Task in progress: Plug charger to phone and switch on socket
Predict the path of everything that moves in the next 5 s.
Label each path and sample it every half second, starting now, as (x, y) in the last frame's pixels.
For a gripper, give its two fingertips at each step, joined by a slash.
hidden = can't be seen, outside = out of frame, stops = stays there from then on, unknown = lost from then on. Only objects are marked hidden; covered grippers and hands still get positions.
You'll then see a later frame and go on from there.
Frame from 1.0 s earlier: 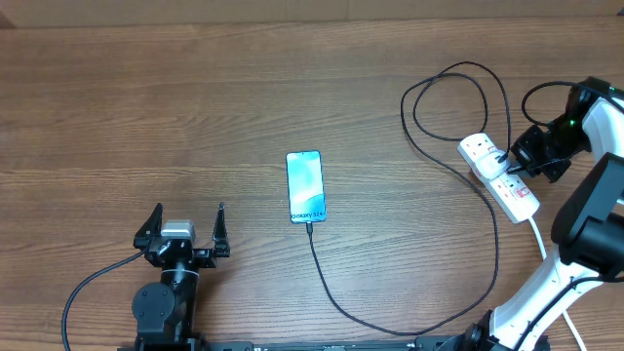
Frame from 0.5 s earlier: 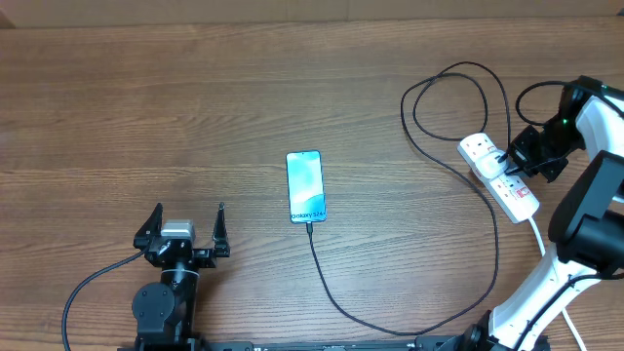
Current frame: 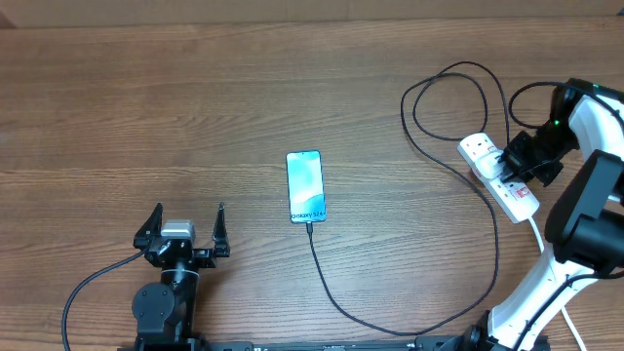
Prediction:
robot's right gripper: (505, 182)/(505, 182) (576, 140)/(576, 141) (541, 167)/(545, 169) (528, 190)/(590, 223) (533, 185)/(600, 213) (507, 186)/(566, 190) (472, 185)/(521, 183) (458, 190)/(502, 193) (456, 193)/(500, 198) stops

